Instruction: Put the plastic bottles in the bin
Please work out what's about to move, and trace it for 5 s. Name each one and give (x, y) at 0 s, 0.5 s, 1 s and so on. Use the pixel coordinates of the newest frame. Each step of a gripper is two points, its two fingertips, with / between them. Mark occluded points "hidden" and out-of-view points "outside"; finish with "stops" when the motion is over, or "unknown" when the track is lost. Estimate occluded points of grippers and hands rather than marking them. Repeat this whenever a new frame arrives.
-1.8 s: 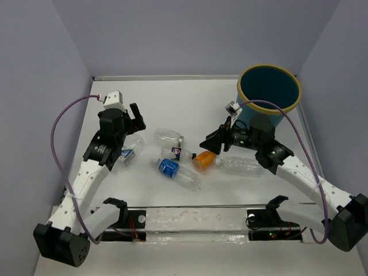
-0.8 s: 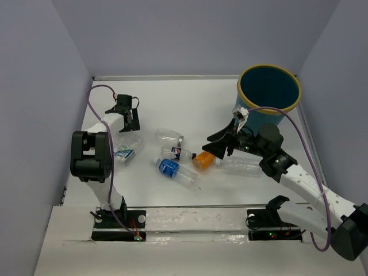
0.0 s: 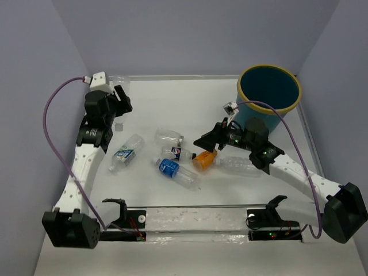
clear unlabeled bottle: (120, 102) (154, 125) (168, 138) (201, 116) (260, 82) hidden (257, 101) (257, 101) (258, 101) (259, 101) hidden
blue-label bottle: (176, 172) (176, 172) (176, 172) (176, 172) (176, 172) (176, 172) (176, 172) (181, 156) (195, 123) (209, 90) (246, 87)
robot's left gripper: (114, 103)/(129, 99) (154, 132)/(164, 134) (167, 137)/(175, 142) (160, 132)/(172, 141) (157, 132)/(170, 140) (153, 131)/(168, 138) (129, 126)/(148, 127) (112, 123)/(133, 120) (114, 123)/(134, 120) (115, 123)/(135, 122) (119, 124)/(140, 123)
robot's right gripper: (193, 142)/(200, 137) (172, 130)/(179, 124) (165, 124)/(170, 119) (187, 98)/(196, 95) (283, 54)/(297, 59) (256, 66)/(279, 68) (171, 159)/(182, 146) (167, 176)/(177, 163) (163, 183)/(170, 173) (181, 118)/(195, 109) (265, 65)/(288, 69)

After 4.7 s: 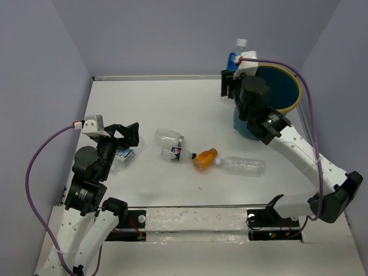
blue-label bottle: (233, 71) (253, 94) (258, 99) stops
clear wide-mouth jar: (169, 138) (169, 138) (169, 138) (169, 138) (169, 138) (170, 136) (187, 119) (248, 69) (251, 87) (263, 100) (263, 100)
robot's left gripper: (117, 124)/(137, 122) (120, 123)/(140, 123) (123, 123)/(143, 123) (123, 123)/(143, 122) (121, 123)/(142, 123) (121, 123)/(142, 123) (121, 123)/(141, 123) (121, 123)/(141, 123) (121, 123)/(141, 123) (123, 132)/(143, 127) (118, 149)/(135, 140)
robot's right gripper: (224, 77)/(242, 74) (256, 69)/(279, 72) (201, 153)/(217, 147) (174, 142)/(186, 130) (161, 142)/(170, 128) (162, 143)/(169, 130) (165, 127)/(174, 114) (262, 50)/(284, 51) (252, 69)/(275, 71) (189, 120)/(206, 115) (193, 124)/(209, 118)

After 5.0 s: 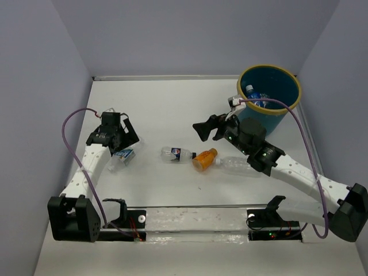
clear bottle with blue-green label: (127, 153) (127, 153) (129, 151) (142, 138) (141, 139) (141, 139) (142, 141) (144, 129) (161, 132) (169, 134) (174, 128)
robot's left gripper: (118, 149)/(135, 140) (117, 150)/(135, 144) (124, 150)/(142, 143) (135, 131)/(151, 123) (132, 132)/(150, 131) (128, 136)/(146, 136) (133, 142)/(151, 143) (134, 134)/(148, 135) (153, 138)/(166, 141) (164, 140)/(175, 145) (161, 136)/(176, 143)
robot's right gripper: (193, 124)/(209, 118) (201, 124)/(216, 117) (203, 124)/(218, 117) (198, 127)/(213, 120) (197, 128)/(212, 121) (198, 129)/(212, 121) (197, 130)/(211, 121) (190, 135)/(204, 126) (176, 131)/(187, 128) (166, 126)/(178, 125) (170, 114)/(181, 113)

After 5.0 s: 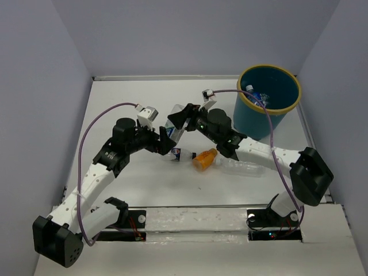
clear bottle with blue-green label: (174, 127) (240, 93) (278, 79) (275, 98) (274, 101) stops
small Pepsi bottle: (178, 154) (178, 154) (178, 154) (178, 154) (178, 154) (174, 152) (202, 90) (267, 69) (263, 90) stops
robot's left gripper: (161, 136)/(176, 143) (153, 130)/(169, 138) (153, 131)/(169, 138) (150, 131)/(167, 137) (122, 128)/(142, 125) (122, 129)/(142, 126) (138, 126)/(156, 129) (186, 154)/(200, 159) (198, 154)/(214, 160) (197, 156)/(213, 163) (192, 159)/(205, 164)
robot's right gripper: (170, 114)/(181, 113) (246, 54)/(262, 57) (271, 65)/(295, 71) (200, 115)/(215, 104) (171, 158)/(178, 143) (168, 158)/(171, 150) (174, 95)/(184, 86) (266, 62)/(289, 65) (255, 84)/(276, 86) (241, 103)/(258, 103) (236, 107)/(253, 106)

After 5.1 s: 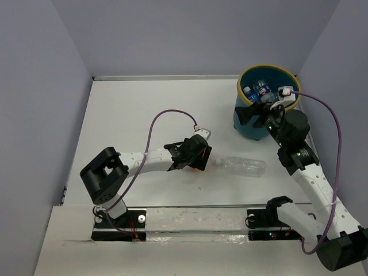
orange bottle: (201, 158) (198, 141) (199, 136) (241, 94) (267, 94) (274, 78) stops
large clear bottle: (241, 166) (241, 166) (241, 166) (241, 166) (241, 166) (241, 166) (242, 166) (233, 162) (229, 144) (228, 140) (240, 111)
robot's left gripper: (192, 158)/(205, 163) (190, 143)/(203, 149) (188, 143)/(202, 150) (184, 141)/(201, 149) (201, 148)/(216, 159) (230, 146)/(240, 163) (232, 160)/(240, 176) (223, 162)/(229, 171) (218, 150)/(226, 159) (217, 148)/(226, 157) (175, 130)/(194, 138)
robot's right gripper: (235, 107)/(252, 106) (200, 132)/(212, 128) (188, 136)/(194, 134) (232, 80)/(246, 81) (263, 75)/(286, 80) (263, 80)/(285, 83) (252, 107)/(271, 107) (246, 122)/(263, 122) (239, 134)/(253, 135) (229, 134)/(231, 135) (263, 80)/(272, 81)

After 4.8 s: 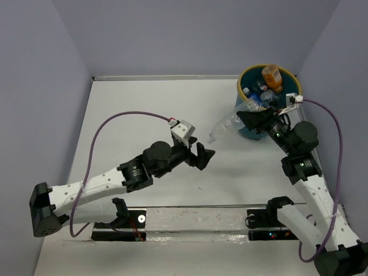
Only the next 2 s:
large clear bottle: (233, 120) (251, 98) (265, 87) (265, 92) (264, 92)
robot's left gripper: (197, 138)/(214, 150) (149, 132)/(171, 136) (145, 140)/(167, 144) (145, 139)/(167, 143) (140, 132)/(162, 134)
robot's right gripper: (239, 111)/(244, 110) (277, 64)/(289, 68) (279, 74)/(289, 79) (279, 75)/(298, 86) (274, 82)/(293, 86)

